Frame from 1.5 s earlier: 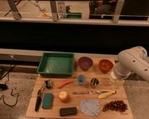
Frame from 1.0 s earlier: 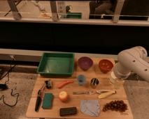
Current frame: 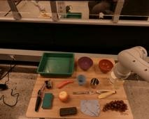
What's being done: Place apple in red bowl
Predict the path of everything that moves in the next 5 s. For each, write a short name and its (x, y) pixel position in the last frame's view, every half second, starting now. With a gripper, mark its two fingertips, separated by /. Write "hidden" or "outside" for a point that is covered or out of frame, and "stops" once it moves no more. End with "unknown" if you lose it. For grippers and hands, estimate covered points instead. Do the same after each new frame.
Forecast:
robot's right gripper: (117, 87)/(112, 70) (117, 87)/(112, 70) (117, 87)/(112, 70) (117, 87)/(112, 70) (117, 87)/(112, 70) (114, 89)/(111, 73) (106, 94)/(102, 77) (96, 100)/(90, 82) (88, 104)/(82, 86) (87, 104)/(81, 86) (81, 105)/(74, 88)

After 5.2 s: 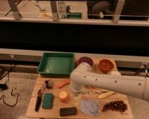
robot's right gripper: (75, 104)/(69, 88) (70, 103)/(64, 88) (70, 103)/(64, 87) (71, 103)/(64, 87) (71, 103)/(64, 87) (71, 103)/(64, 87) (71, 103)/(64, 87) (71, 103)/(64, 87) (68, 105)/(62, 90) stops

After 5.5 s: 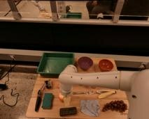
red-yellow apple: (63, 96) (63, 97) (64, 97) (63, 97) (62, 97) (61, 96) (62, 94) (62, 93) (64, 89) (66, 83) (68, 77)
robot's right gripper: (66, 105)/(60, 90) (65, 105)/(58, 91) (65, 105)/(58, 91) (62, 100)/(59, 94) (63, 100)/(60, 94) (60, 97)/(58, 93) (60, 93)/(59, 91) (60, 93)/(59, 91) (60, 93)/(59, 91) (60, 90)/(59, 88) (66, 77)/(65, 74)

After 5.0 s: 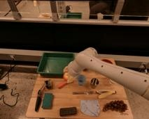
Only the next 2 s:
red-yellow apple: (68, 77) (69, 75) (69, 75) (76, 71) (82, 67)
robot's right gripper: (66, 77)/(65, 74) (67, 76)/(67, 73) (67, 76)/(66, 74) (71, 72)/(71, 70) (83, 65)/(83, 63)

